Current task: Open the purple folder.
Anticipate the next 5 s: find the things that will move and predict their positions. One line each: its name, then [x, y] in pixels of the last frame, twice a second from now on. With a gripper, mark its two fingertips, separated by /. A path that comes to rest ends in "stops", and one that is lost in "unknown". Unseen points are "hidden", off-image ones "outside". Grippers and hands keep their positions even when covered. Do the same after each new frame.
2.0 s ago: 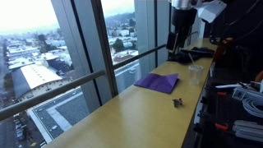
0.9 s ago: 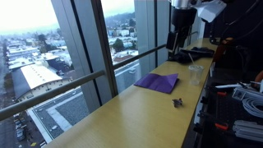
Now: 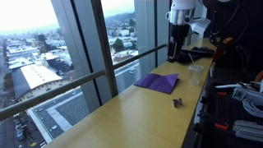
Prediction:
purple folder: [158, 83] [158, 83] [158, 83] [158, 83] [158, 83] [158, 83] [158, 83] [157, 83] [154, 82] [151, 75] [151, 76]
gripper: [177, 54]/[171, 62] [181, 53]/[177, 58] [181, 56]/[177, 60] [178, 63]/[174, 67] [177, 68]/[171, 71] [177, 73]/[171, 74] [176, 75]/[171, 76] [174, 77]/[171, 77] [168, 73]/[168, 73] [163, 59]/[163, 59] [162, 61]/[162, 61]

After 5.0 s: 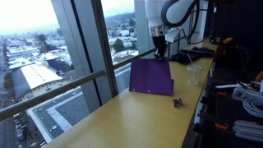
purple folder: [151, 76] [154, 72] [157, 68] [159, 64] [155, 70] [152, 77] [148, 80] [146, 84] [146, 89] hidden hidden
gripper: [162, 61]/[162, 61] [162, 61]/[162, 61] [166, 50]/[166, 50] [169, 47]/[169, 47] [161, 61]/[161, 61] [155, 71]/[155, 71] [149, 75]/[149, 76] [148, 83]/[148, 83] [148, 87]/[148, 88] [147, 85]/[145, 93] [140, 77]/[131, 91]

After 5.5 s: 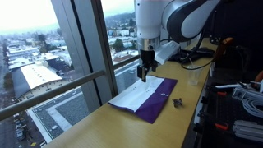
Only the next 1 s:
gripper: [153, 71]/[144, 81] [158, 64]/[150, 72] [163, 62]/[156, 69]

